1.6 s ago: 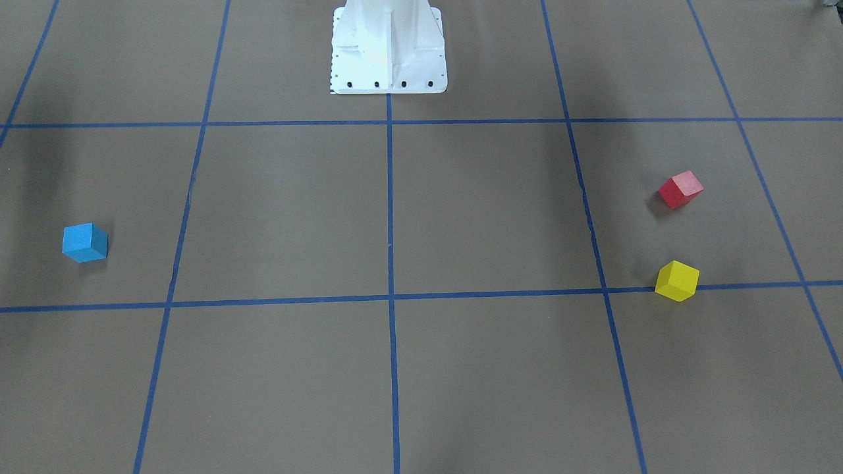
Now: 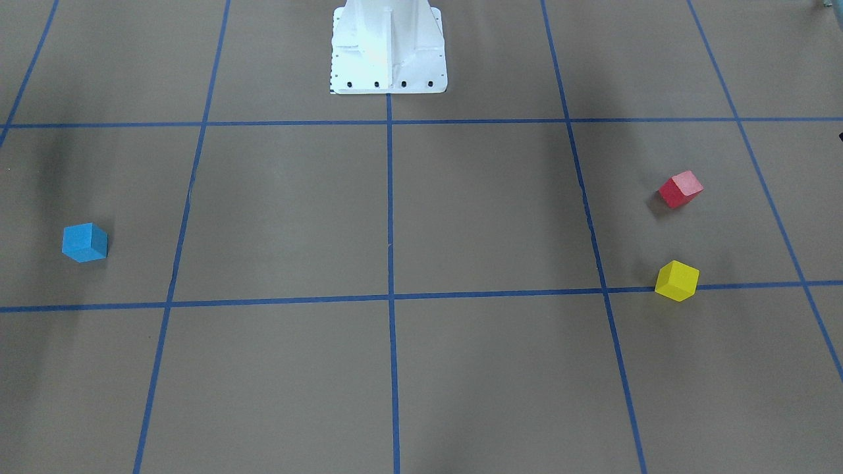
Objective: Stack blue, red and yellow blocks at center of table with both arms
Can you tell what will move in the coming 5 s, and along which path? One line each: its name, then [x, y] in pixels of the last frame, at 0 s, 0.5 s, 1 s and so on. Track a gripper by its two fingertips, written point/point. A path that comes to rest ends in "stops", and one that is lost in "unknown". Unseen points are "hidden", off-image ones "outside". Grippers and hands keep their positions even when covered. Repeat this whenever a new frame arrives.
blue block: [84, 242] [84, 242] [84, 242] [84, 242] [84, 242] [89, 242] [110, 241] [233, 236] [335, 235] [378, 236] [386, 237]
robot's right gripper: outside [63, 217]/[13, 221] [99, 234]/[50, 238] [106, 237]/[56, 242] [102, 239]/[51, 245] [103, 241]/[66, 245] [115, 238]/[88, 242] [245, 238]/[219, 240] [361, 236]/[335, 235] [392, 239]/[367, 236] [399, 239]/[374, 236]

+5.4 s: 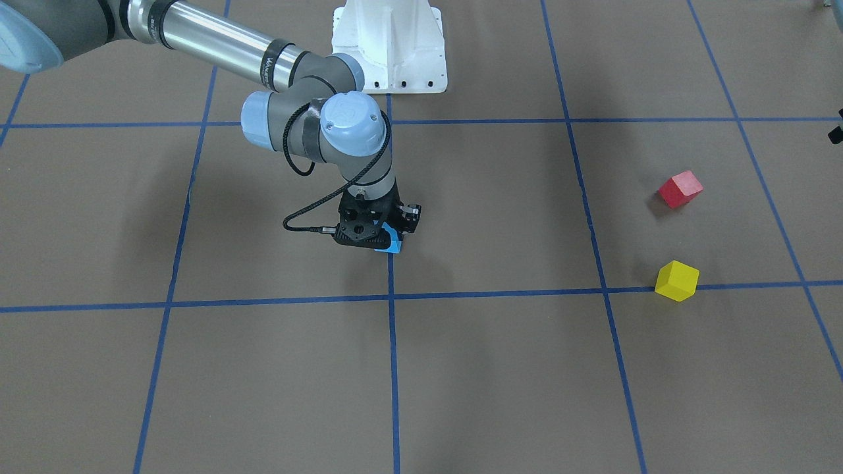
red block: [680, 190] [680, 190] [680, 190] [680, 190] [680, 190] [680, 190] [679, 189] [672, 185] [666, 180] [617, 186] [531, 201]
robot's left gripper: outside/[834, 140] outside/[834, 140] outside/[829, 143] [809, 176]/[759, 169] [743, 178]/[701, 182] [711, 180]/[675, 193] [707, 189]/[673, 201] [697, 185]/[663, 196] [679, 182]/[658, 188] [642, 174]/[621, 177] [533, 190]/[507, 190]
robot's right gripper: [401, 238]/[376, 235] [403, 236]/[377, 235] [410, 234]/[371, 233] [402, 226]/[355, 229] [361, 226]/[314, 228] [352, 228]/[305, 230] [350, 228]/[304, 230] [350, 228]/[304, 229] [350, 227]/[303, 229] [328, 223]/[281, 225] [240, 228]/[191, 230]

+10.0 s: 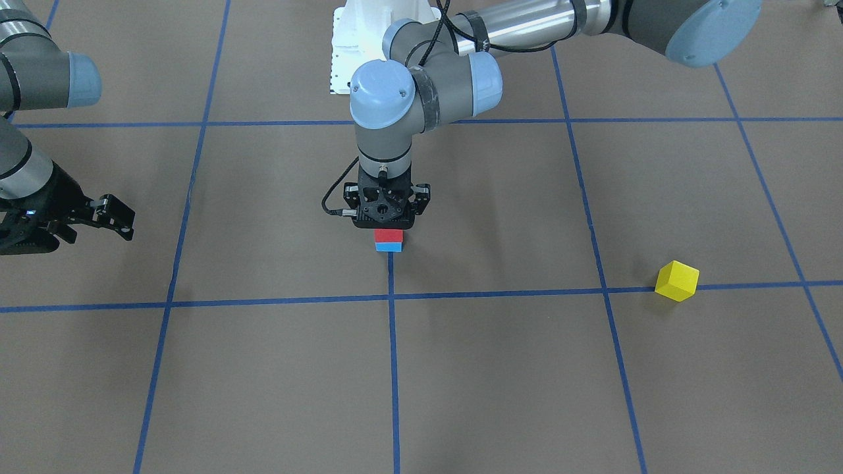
robot's left gripper: [402, 223]/[375, 222] [402, 223]/[375, 222] [405, 223]/[372, 222] [409, 209]/[360, 206] [504, 186]/[451, 179] [668, 253]/[613, 237] [720, 297]/[671, 274] [721, 294]/[674, 272] [717, 294]/[670, 274] [706, 291]/[660, 272] [691, 285]/[648, 266]

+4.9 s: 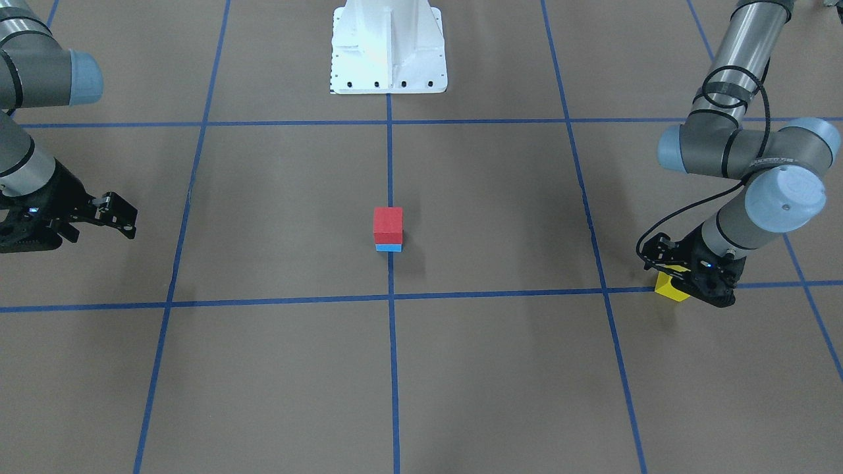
yellow block: [677, 280] [611, 266] [545, 252] [495, 238] [451, 223] [407, 208] [390, 204] [388, 206] stops
robot's left gripper: [691, 286]/[648, 266] [661, 278]/[635, 266] [569, 256]/[543, 249] [460, 229]/[432, 225] [419, 208]/[389, 204] [409, 203]/[380, 200] [404, 206]/[375, 204] [402, 207]/[373, 205] stops
robot's right gripper: [132, 235]/[80, 238] [133, 234]/[80, 237] [129, 234]/[76, 238] [97, 238]/[41, 242] [85, 238]/[29, 242] stops

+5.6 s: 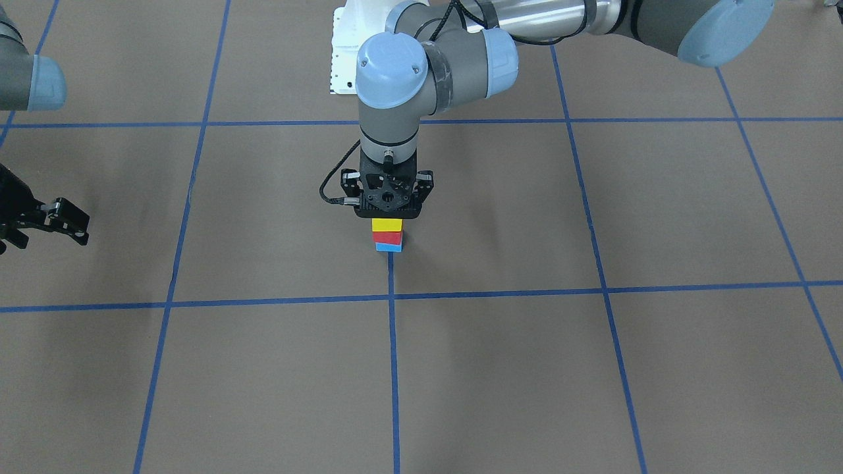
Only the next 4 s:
robot's left gripper: [401, 212]/[372, 212] [401, 212]/[372, 212] [408, 211]/[365, 209] [424, 202]/[372, 198] [556, 180]/[506, 168] [726, 182]/[674, 165] [836, 190]/[780, 177] outside/[802, 179] outside/[806, 182]
robot's right gripper: [84, 241]/[29, 244] [85, 241]/[29, 244] [84, 242]/[29, 245] [85, 243]/[29, 246] [84, 241]/[28, 245] [74, 232]/[21, 239] [5, 206]/outside outside outside

